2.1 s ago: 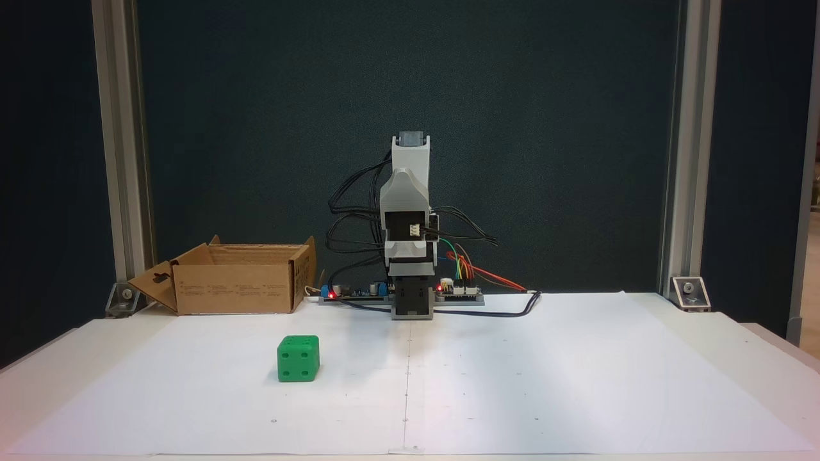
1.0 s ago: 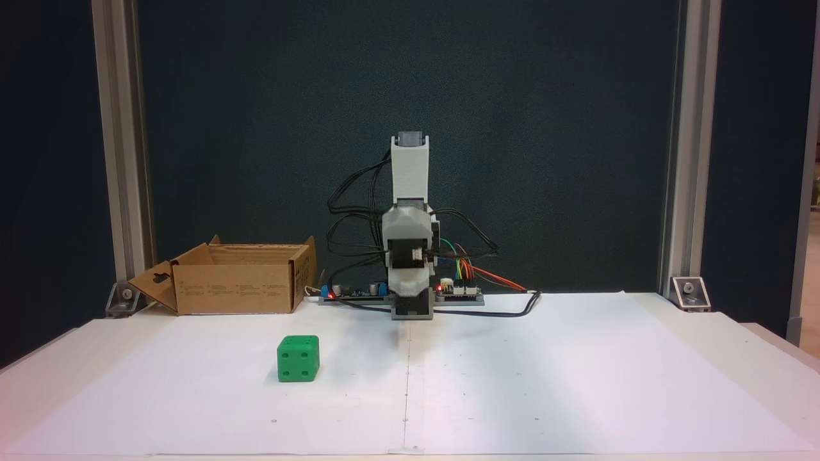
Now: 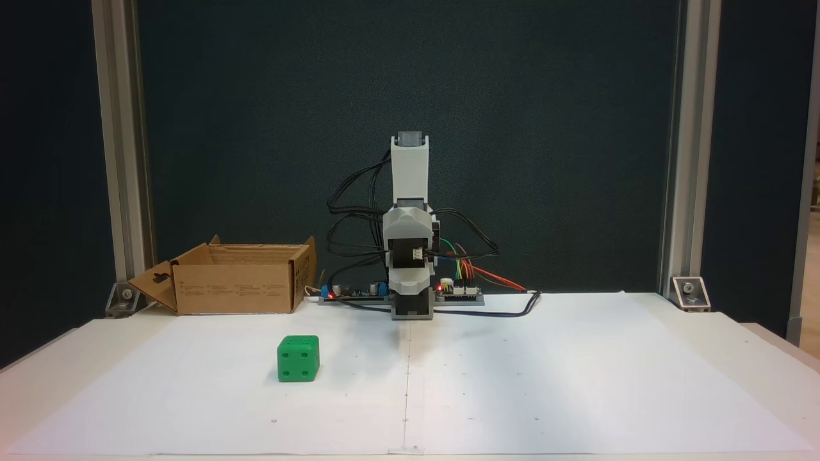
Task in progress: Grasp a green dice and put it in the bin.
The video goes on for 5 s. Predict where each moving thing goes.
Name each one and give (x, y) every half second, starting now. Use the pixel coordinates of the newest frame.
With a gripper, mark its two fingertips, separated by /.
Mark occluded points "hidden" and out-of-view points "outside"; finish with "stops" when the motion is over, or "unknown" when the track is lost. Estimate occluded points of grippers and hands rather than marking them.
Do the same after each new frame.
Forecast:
gripper: (410, 220)/(414, 273) (410, 233)/(414, 285) (381, 229)/(396, 269) (353, 241)/(379, 253) (297, 241)/(332, 248) (307, 281)/(325, 274) (286, 302)/(306, 290) (277, 328)/(298, 312) (279, 342)/(297, 325) (287, 363)/(302, 344) (288, 365)/(302, 346)

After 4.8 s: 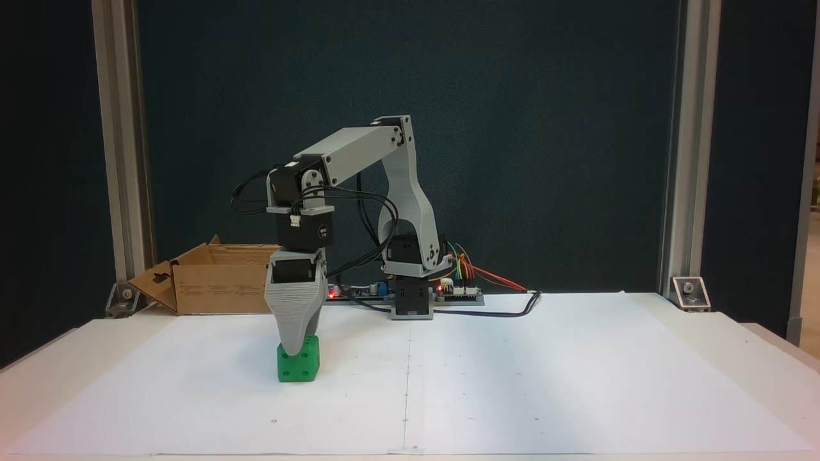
green dice: (299, 359) (299, 359) (299, 359) (299, 359) (299, 359) (299, 359) (299, 359) (299, 358) (303, 339) (303, 262) (256, 220)
gripper: (287, 364)/(302, 345) (282, 366)/(298, 348) (282, 380)/(297, 360) (283, 387)/(298, 366) (281, 388)/(296, 368) (280, 388)/(294, 370) (283, 389)/(295, 374) (275, 389)/(289, 374) (286, 387)/(294, 378) (284, 267)/(302, 266) (210, 222)/(235, 227)

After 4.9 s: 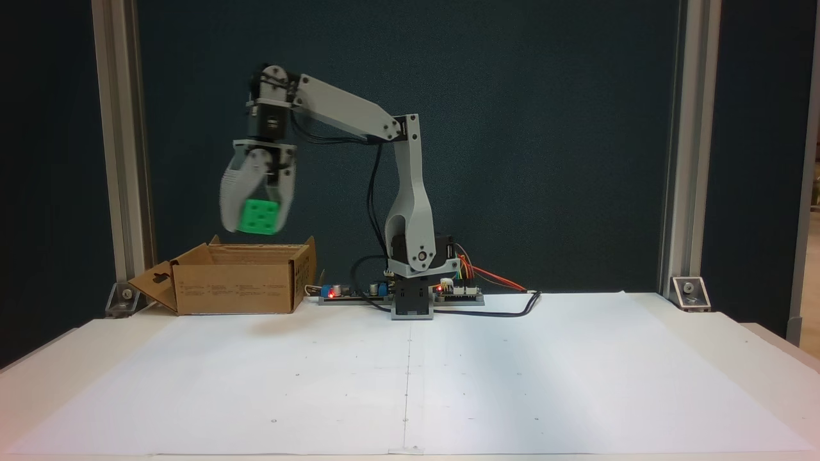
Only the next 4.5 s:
green dice: (259, 216) (246, 236) (236, 252) hidden hidden hidden hidden hidden hidden hidden
gripper: (225, 230)/(250, 233) (228, 223)/(248, 227) (200, 246)/(234, 255) (145, 140)/(186, 174) (307, 136)/(331, 184) (407, 171)/(411, 223) (401, 188)/(405, 244) (403, 207)/(406, 261) (404, 184)/(407, 239) (404, 189)/(407, 243)

